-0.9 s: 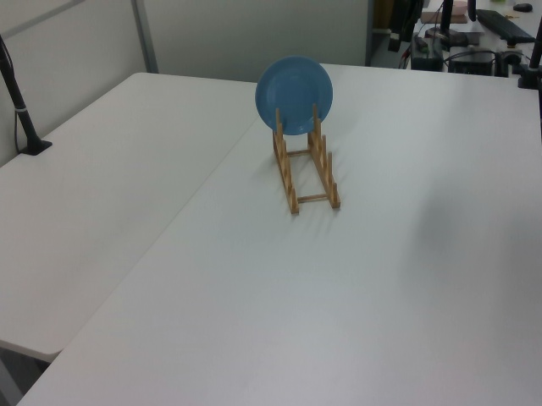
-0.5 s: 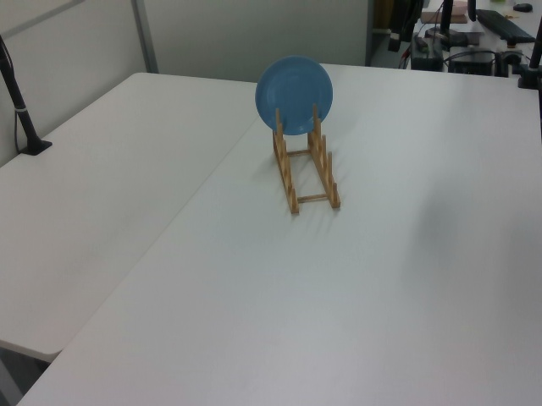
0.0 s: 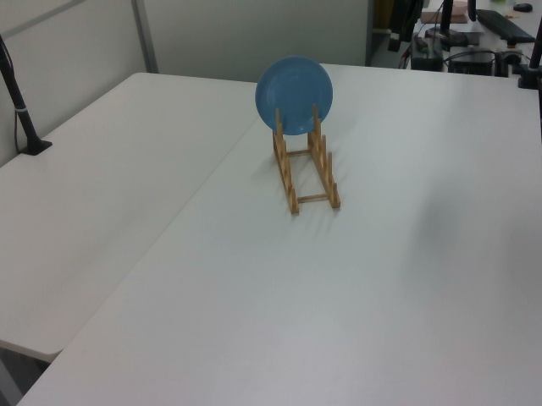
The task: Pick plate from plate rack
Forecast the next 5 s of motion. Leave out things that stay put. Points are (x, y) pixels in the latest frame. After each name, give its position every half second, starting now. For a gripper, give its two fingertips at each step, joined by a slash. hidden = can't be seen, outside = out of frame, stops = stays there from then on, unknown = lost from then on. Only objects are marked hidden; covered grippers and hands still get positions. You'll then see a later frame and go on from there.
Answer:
blue plate: (294, 96) (294, 96) (294, 96) (294, 96) (294, 96) (294, 96) (294, 96) (294, 96) (294, 96) (287, 79) (316, 70)
wooden plate rack: (303, 157) (303, 157) (303, 157) (303, 157) (303, 157) (303, 157) (303, 157) (303, 157) (303, 158) (292, 158) (289, 158)
gripper: (405, 42)/(393, 52) (405, 42)/(393, 52) (405, 42)/(393, 52) (404, 41)/(398, 51) (406, 33)/(401, 44) (360, 35)/(350, 48) (334, 45)/(320, 58) (319, 64)/(306, 75) (313, 66)/(307, 71) (310, 65)/(309, 66) (332, 46)/(331, 47)

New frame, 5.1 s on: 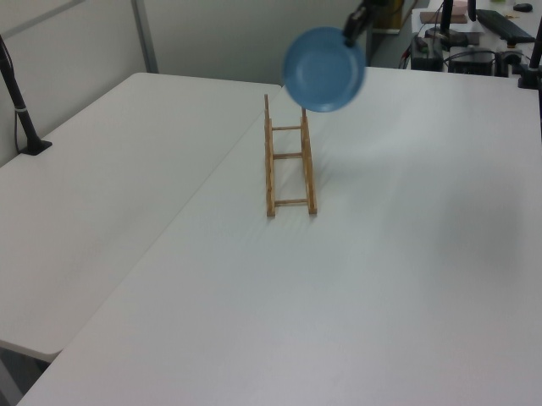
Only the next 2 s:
blue plate: (324, 69) (392, 103) (427, 143) (430, 164) (431, 173)
gripper: (344, 47)/(343, 48) (405, 73)/(405, 73) (429, 117)/(429, 117) (429, 138)/(429, 140) (423, 121)/(424, 129)

